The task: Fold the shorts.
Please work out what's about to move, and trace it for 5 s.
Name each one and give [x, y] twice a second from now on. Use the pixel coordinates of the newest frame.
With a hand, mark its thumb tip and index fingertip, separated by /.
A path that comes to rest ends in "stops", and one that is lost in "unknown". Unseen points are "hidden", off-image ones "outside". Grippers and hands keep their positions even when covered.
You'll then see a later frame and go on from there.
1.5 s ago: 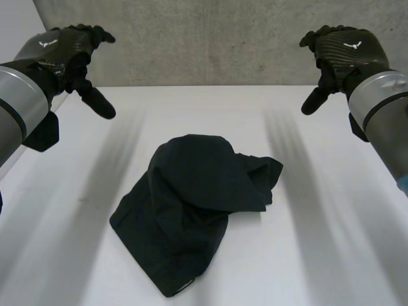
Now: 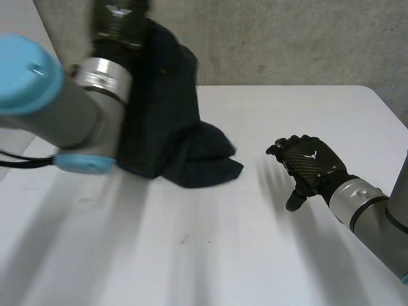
dark green shorts: [168, 120] [187, 149] [207, 179] [233, 193] [269, 184] [280, 182] [274, 185] [275, 188] [278, 191] [280, 194] [276, 178]
left robot hand: [145, 31]/[147, 13] [137, 81]/[142, 53] [128, 132]/[138, 93] [126, 166]/[139, 120] [136, 175]/[150, 129] [150, 186]/[164, 141] [167, 197]/[181, 154] [172, 195]/[184, 155] [174, 189]/[184, 153] [176, 184]/[184, 150] [174, 174]/[182, 148]
right robot hand: [291, 207]/[268, 152] [286, 216]/[268, 173] [281, 225]/[268, 194] [292, 205]/[280, 181] [327, 141]/[311, 115] [312, 146]/[296, 121] [265, 197]/[250, 174] [257, 218]/[245, 196] [259, 232]/[249, 210] [261, 245]/[254, 224] [267, 187]/[256, 164]

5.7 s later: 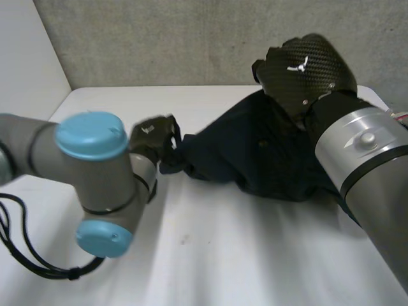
dark green shorts: [270, 154] [241, 127] [212, 99] [206, 67] [207, 153] [208, 170] [208, 169] [209, 168] [215, 169] [226, 172] [232, 167]
left robot hand: [171, 161]/[179, 145] [151, 90]/[158, 77] [131, 19]/[137, 10] outside [144, 196]/[150, 182] [132, 208]/[139, 190] [131, 217]/[140, 200] [131, 227]/[141, 210] [141, 196]/[150, 179] [158, 137]/[165, 121] [165, 128]/[177, 96]
right robot hand: [274, 105]/[258, 80] [273, 62]/[260, 41] [271, 19]/[263, 3] outside [277, 190]/[263, 168] [295, 211]/[279, 186] [293, 210]/[280, 187] [291, 208]/[280, 187] [299, 192]/[289, 173] [312, 165]/[302, 149] [317, 154]/[303, 128]

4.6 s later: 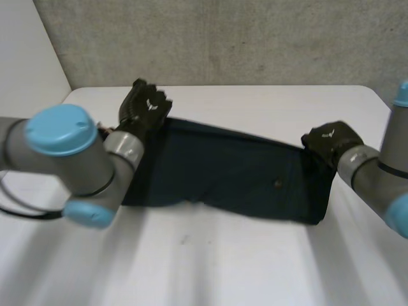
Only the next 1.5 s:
dark green shorts: [228, 173] [233, 166] [237, 160] [237, 160]
left robot hand: [161, 125]/[168, 110] [166, 129]/[180, 93] [167, 144]/[184, 90] [154, 190]/[164, 133]
right robot hand: [314, 159]/[305, 144] [317, 153]/[303, 124] [318, 156]/[302, 119] [312, 187]/[305, 168]

